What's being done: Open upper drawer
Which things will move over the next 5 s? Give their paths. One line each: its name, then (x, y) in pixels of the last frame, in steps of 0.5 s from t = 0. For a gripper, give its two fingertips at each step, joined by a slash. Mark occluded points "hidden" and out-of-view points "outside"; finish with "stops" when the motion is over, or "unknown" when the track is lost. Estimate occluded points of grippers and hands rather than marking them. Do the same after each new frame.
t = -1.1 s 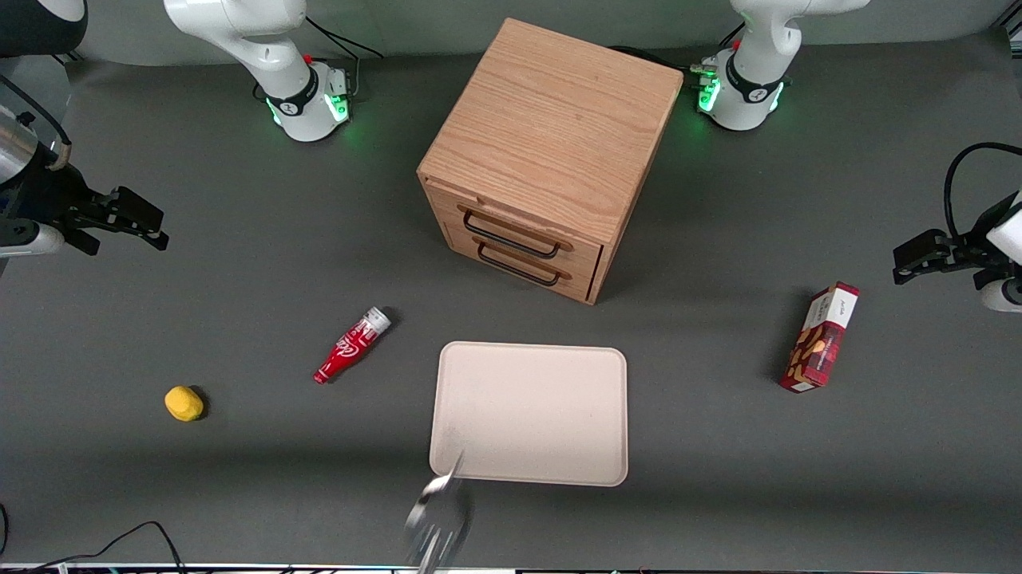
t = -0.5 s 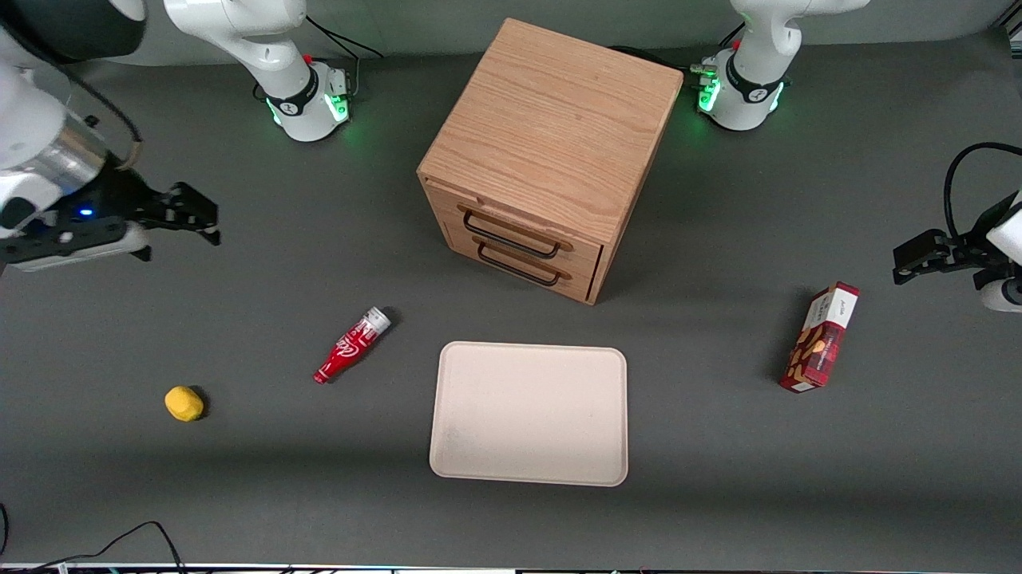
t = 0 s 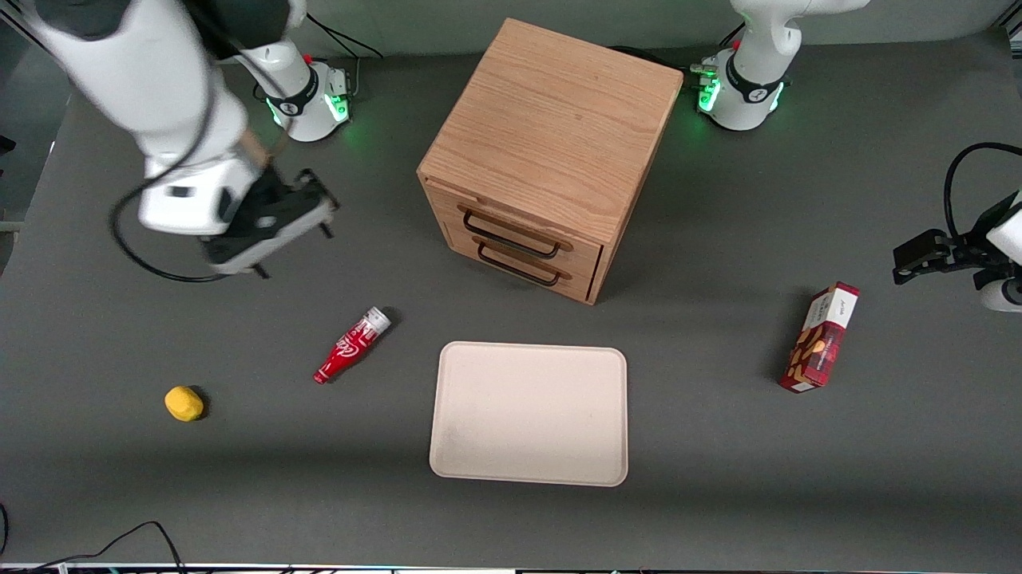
wooden upper drawer with black handle: (546, 163) (546, 163) (546, 163) (546, 163) (544, 167) (532, 192) (519, 218) (506, 244) (492, 271) (484, 287) (484, 287)
gripper: (265, 272)/(324, 236) (384, 278)/(426, 232) (460, 281)/(489, 232) (491, 282)/(513, 234) (494, 290)/(512, 242) (483, 314)/(498, 265) (469, 352)/(484, 301) (451, 393)/(469, 341) (422, 424)/(446, 372) (329, 401)/(377, 350) (64, 286)/(147, 265)

